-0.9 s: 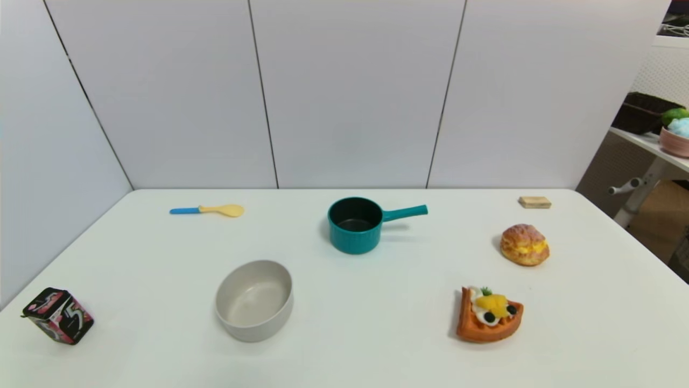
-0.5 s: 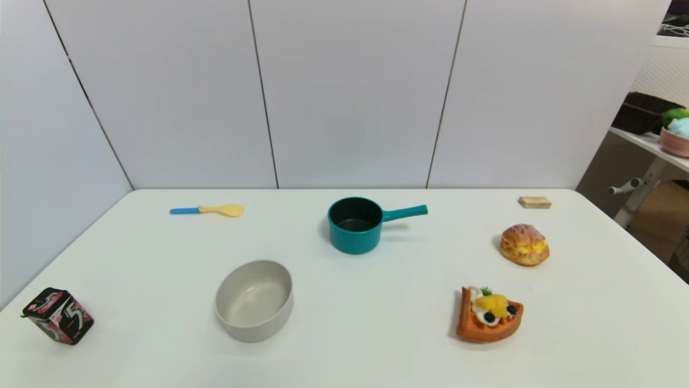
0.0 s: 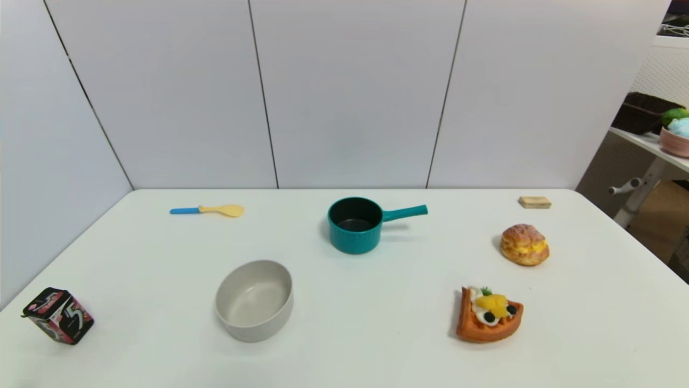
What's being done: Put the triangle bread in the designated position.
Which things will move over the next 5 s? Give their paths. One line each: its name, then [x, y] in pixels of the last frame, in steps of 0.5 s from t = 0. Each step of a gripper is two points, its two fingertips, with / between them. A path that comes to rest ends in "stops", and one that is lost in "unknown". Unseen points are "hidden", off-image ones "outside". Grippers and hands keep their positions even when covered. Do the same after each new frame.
triangle waffle bread with fruit: [489, 316] [489, 316] [489, 316] [489, 316] [489, 316] [489, 316] [490, 318] [496, 310] [494, 257] [377, 140] [267, 147]
robot's left gripper: outside [170, 229]/[219, 311] [403, 189]/[465, 262] [443, 255]/[503, 316] [457, 276]/[523, 339] [474, 281]/[541, 344] [481, 288]/[544, 347] [491, 305]/[527, 340] [495, 249]/[530, 274] [375, 131]/[401, 140] [261, 148]/[284, 154]

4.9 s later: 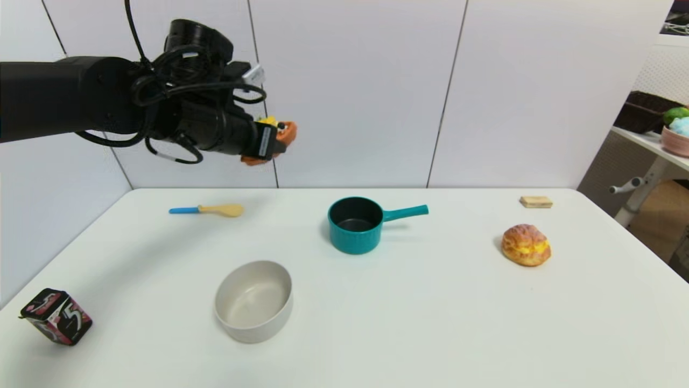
triangle waffle bread with fruit: [267, 141] [265, 187] [288, 211] [300, 214] [297, 219] [294, 224] stops
robot's left gripper: [268, 136]/[291, 142] [264, 184]/[284, 190] [291, 208]/[310, 215] [301, 208]/[320, 215] [290, 212]/[317, 223] [280, 210]/[315, 223] [233, 193]/[278, 209] [43, 235]/[115, 268] outside outside outside

